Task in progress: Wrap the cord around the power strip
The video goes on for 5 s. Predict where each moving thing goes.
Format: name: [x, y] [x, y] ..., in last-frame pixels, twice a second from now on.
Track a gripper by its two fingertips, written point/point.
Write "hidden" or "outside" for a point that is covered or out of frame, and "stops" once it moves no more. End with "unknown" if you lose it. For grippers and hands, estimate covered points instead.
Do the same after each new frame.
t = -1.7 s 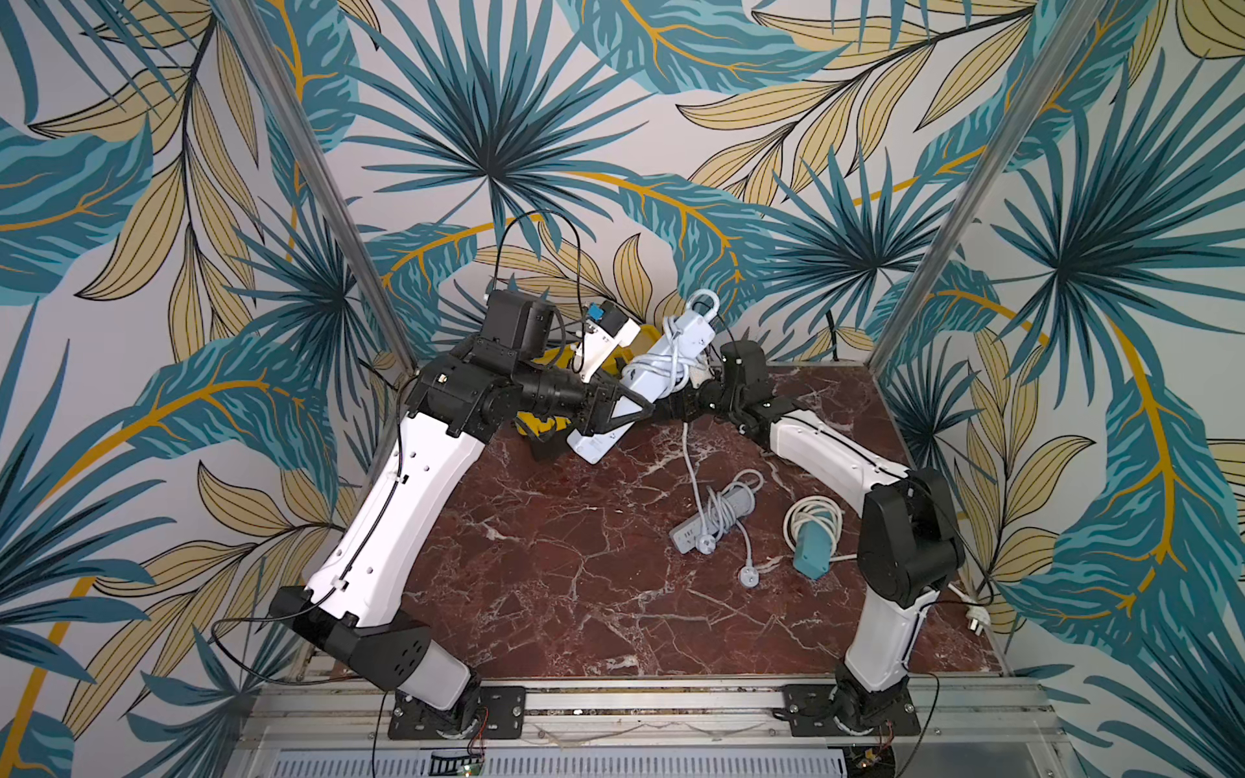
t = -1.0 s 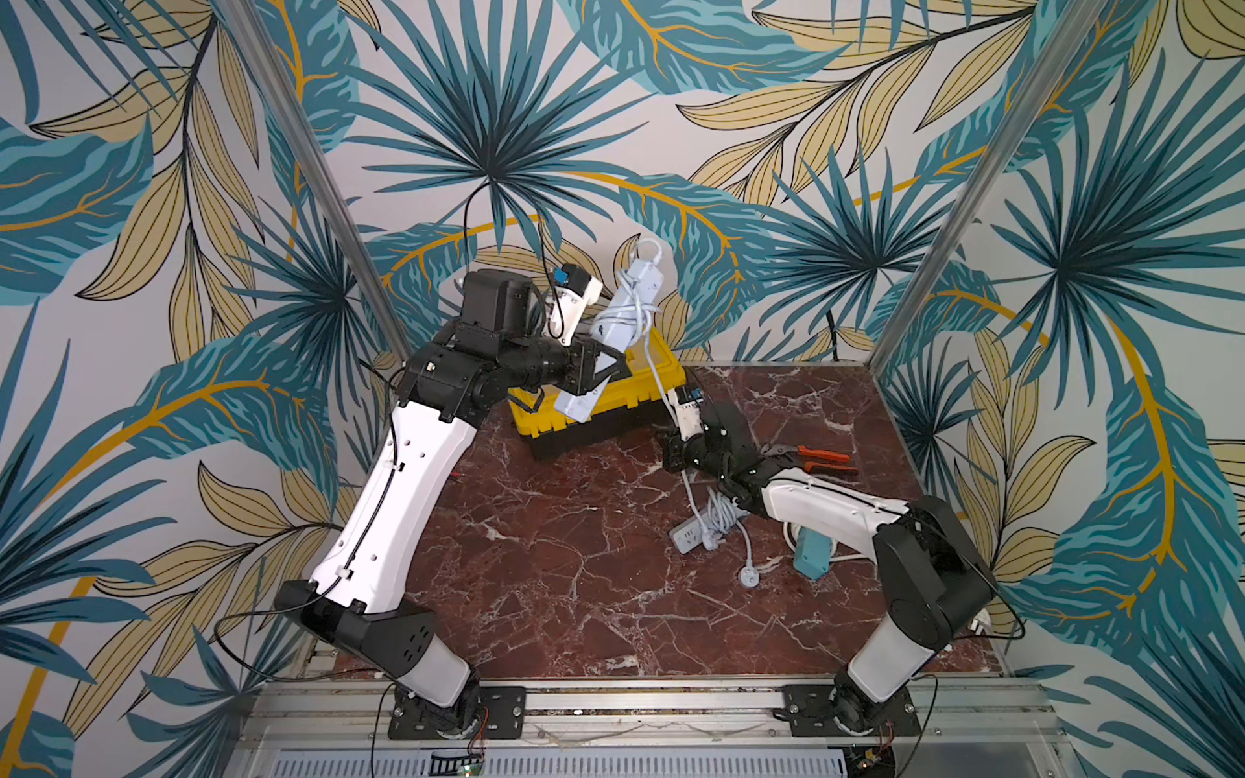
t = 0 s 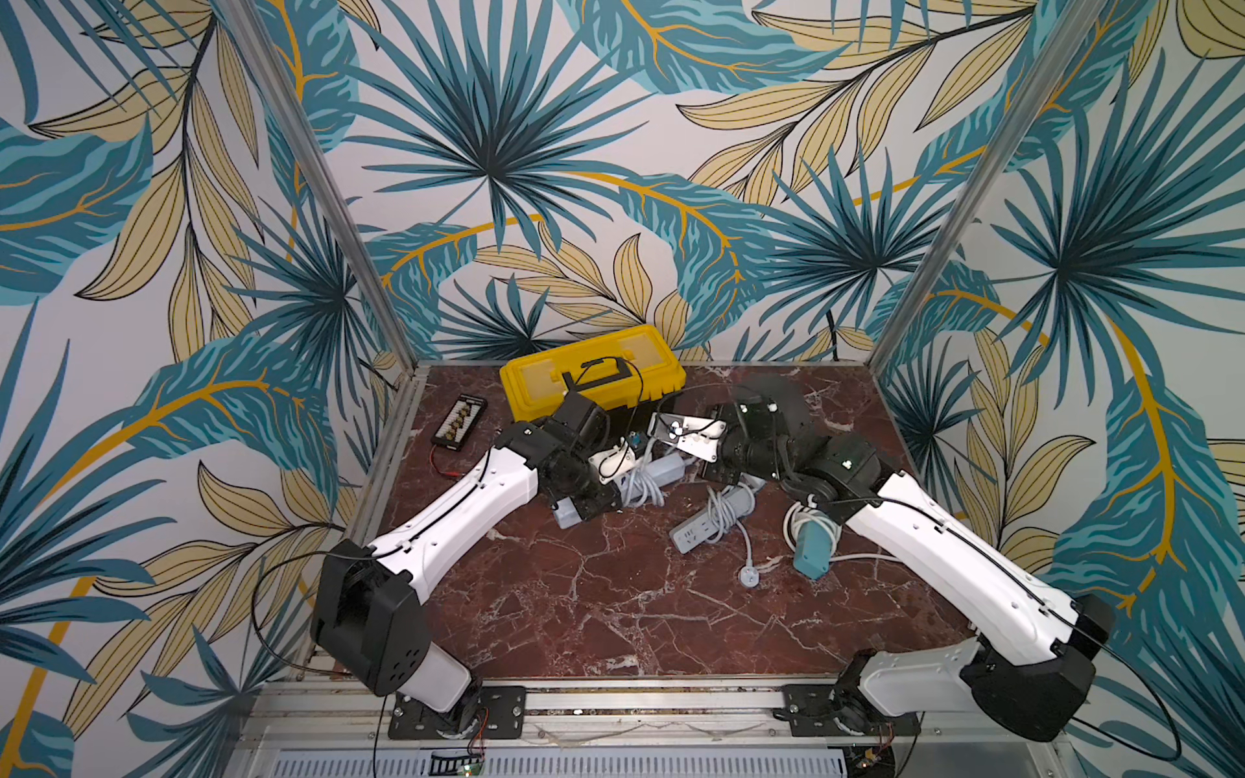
white power strip with cord: [628, 484] [653, 458] [666, 416] [637, 376] [621, 415] [635, 475] [650, 487] [641, 468] [609, 481] [587, 519] [581, 532]
robot's left gripper: [613, 495]/[620, 507] [641, 511]/[645, 525] [647, 425]/[654, 441] [637, 401]/[647, 412] [586, 402]/[598, 410] [627, 497]/[633, 509] [632, 507]/[636, 519] [634, 486]/[638, 496] [605, 485]/[616, 486] [580, 548]/[593, 546] [578, 548]/[590, 546]
robot's right gripper: [681, 434]/[682, 432] [669, 382]/[670, 380] [645, 391]/[654, 382] [651, 417]/[652, 416] [656, 470]/[657, 468] [687, 414]/[688, 411] [692, 428]/[695, 413] [671, 446]/[677, 437] [635, 486]/[639, 485] [620, 520]/[625, 522] [601, 504]/[629, 513]

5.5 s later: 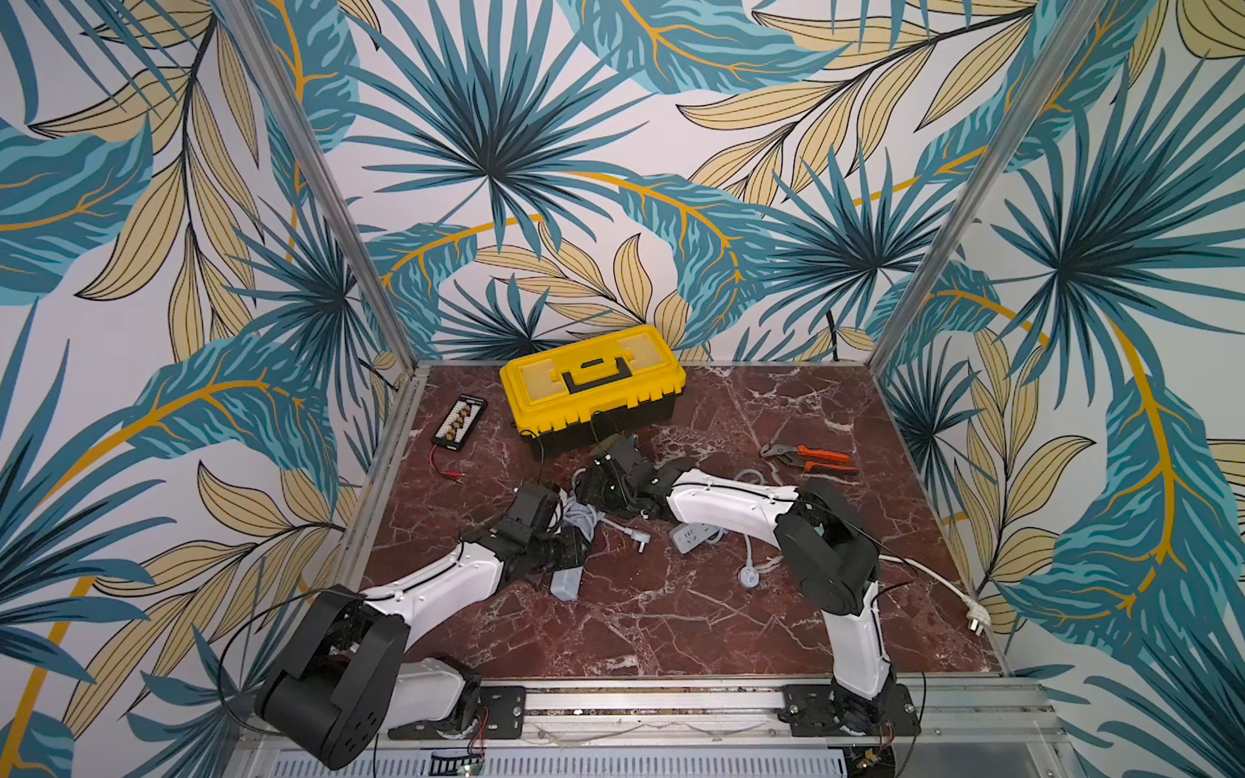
robot's left gripper: [572, 552]/[591, 548] [537, 550]/[568, 544] [524, 540]/[558, 536] [525, 532]/[560, 530] [503, 494]/[543, 498] [435, 495]/[486, 486] [427, 487]/[477, 475] [444, 478]/[494, 470] stops
robot's right gripper: [577, 490]/[604, 499] [576, 490]/[604, 494] [576, 495]/[608, 495] [574, 494]/[609, 490] [607, 470]/[646, 461] [803, 477]/[861, 482] [788, 481]/[840, 481] [782, 474]/[834, 469] [812, 470]/[864, 477] [814, 469]/[867, 477] [781, 473]/[830, 474]

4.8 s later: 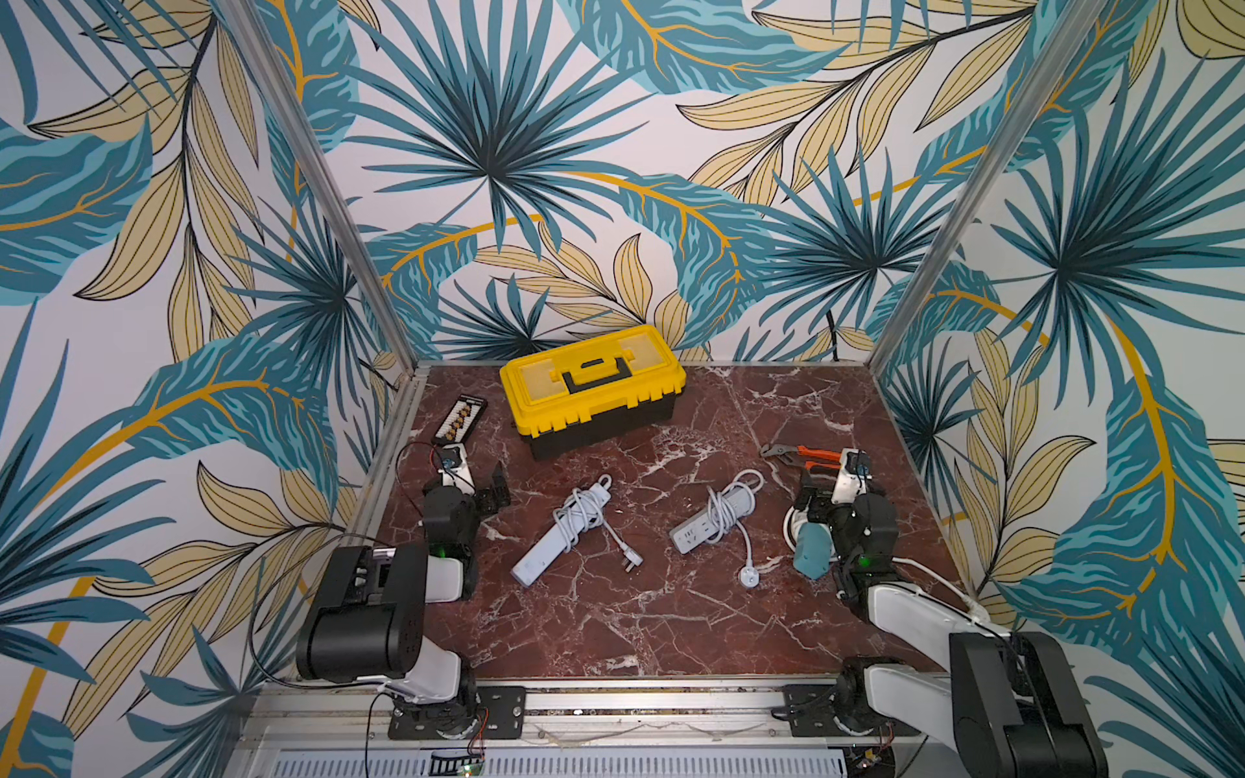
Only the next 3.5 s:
robot's right gripper: [804, 470]/[855, 476] [775, 465]/[823, 465] [785, 459]/[833, 464] stops

